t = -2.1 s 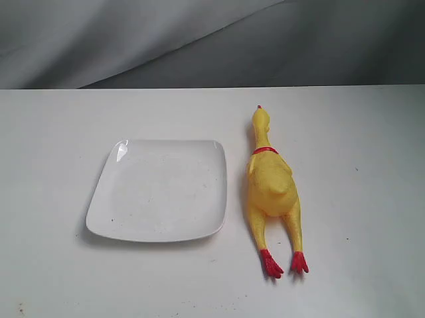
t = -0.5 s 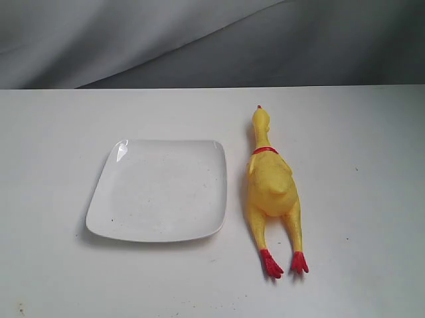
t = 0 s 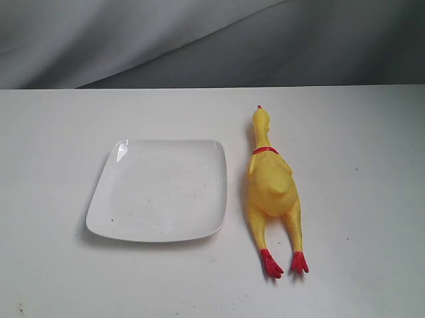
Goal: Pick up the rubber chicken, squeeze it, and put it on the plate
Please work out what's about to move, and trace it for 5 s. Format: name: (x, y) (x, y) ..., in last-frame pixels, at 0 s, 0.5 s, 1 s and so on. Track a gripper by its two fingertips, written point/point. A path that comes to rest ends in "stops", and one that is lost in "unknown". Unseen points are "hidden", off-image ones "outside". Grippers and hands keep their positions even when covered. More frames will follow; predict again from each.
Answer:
yellow rubber chicken: (272, 187) (272, 187) (272, 187) (272, 187) (272, 187) (272, 187) (273, 165) (279, 81) (245, 98) (212, 114) (178, 131)
robot's right gripper: outside outside outside (335, 131)/(335, 131) (298, 214)/(322, 200) (286, 224)/(314, 210) (287, 233)/(306, 223) (329, 117)/(336, 111) (283, 147)/(285, 138) (272, 154)/(275, 145) (264, 154)/(267, 145)

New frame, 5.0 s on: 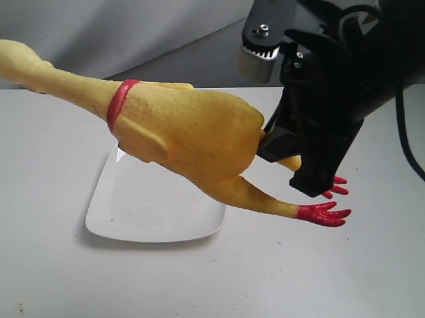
yellow rubber chicken: (178, 131) (173, 130) (169, 129) (168, 127) (164, 125) (162, 124) (161, 123) (167, 115) (178, 129) (178, 131) (171, 135)
robot's left gripper: outside outside/(4, 264) outside outside/(7, 246) (28, 61)/(87, 188) (77, 47)/(126, 171) (99, 60)/(135, 175) (118, 70)/(137, 139) (138, 102)/(145, 141) (138, 106)/(145, 141) (120, 57)/(148, 156)
robot's right gripper: (264, 154)/(267, 145) (258, 156)/(261, 147) (255, 156)/(258, 147) (254, 156)/(256, 148) (251, 157)/(254, 149) (244, 158)/(247, 150) (244, 158)/(247, 150) (243, 157)/(246, 149) (254, 161)/(256, 153) (254, 162)/(256, 154) (244, 162)/(247, 155)

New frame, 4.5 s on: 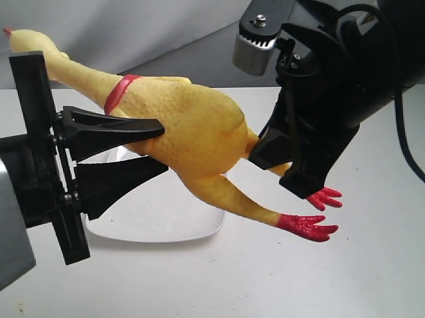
yellow rubber chicken: (178, 131) (171, 135) (166, 139) (167, 141) (168, 144) (168, 146) (168, 143) (167, 142) (166, 147) stops
robot's left gripper: (138, 106)/(145, 141) (120, 57)/(148, 156) (133, 83)/(148, 137) (135, 98)/(145, 137) (128, 67)/(154, 164) (135, 100)/(146, 140) (132, 94)/(146, 146) (128, 91)/(140, 129) (129, 95)/(141, 131) (118, 63)/(150, 155) (127, 95)/(140, 131)
robot's right gripper: (254, 162)/(256, 154) (244, 162)/(247, 155) (247, 169)/(249, 162) (247, 169)/(250, 163) (245, 167)/(247, 161) stops

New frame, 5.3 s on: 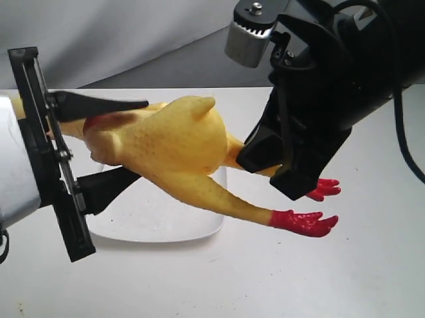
yellow rubber chicken: (163, 147) (156, 140) (159, 153) (172, 180) (172, 183) stops
robot's left gripper: (119, 87)/(138, 138) outside outside stops
robot's right gripper: (244, 165)/(246, 158) (216, 127)/(219, 122) (206, 179)/(208, 176) (221, 195)/(225, 191) (259, 109)/(259, 108) outside outside outside outside outside outside

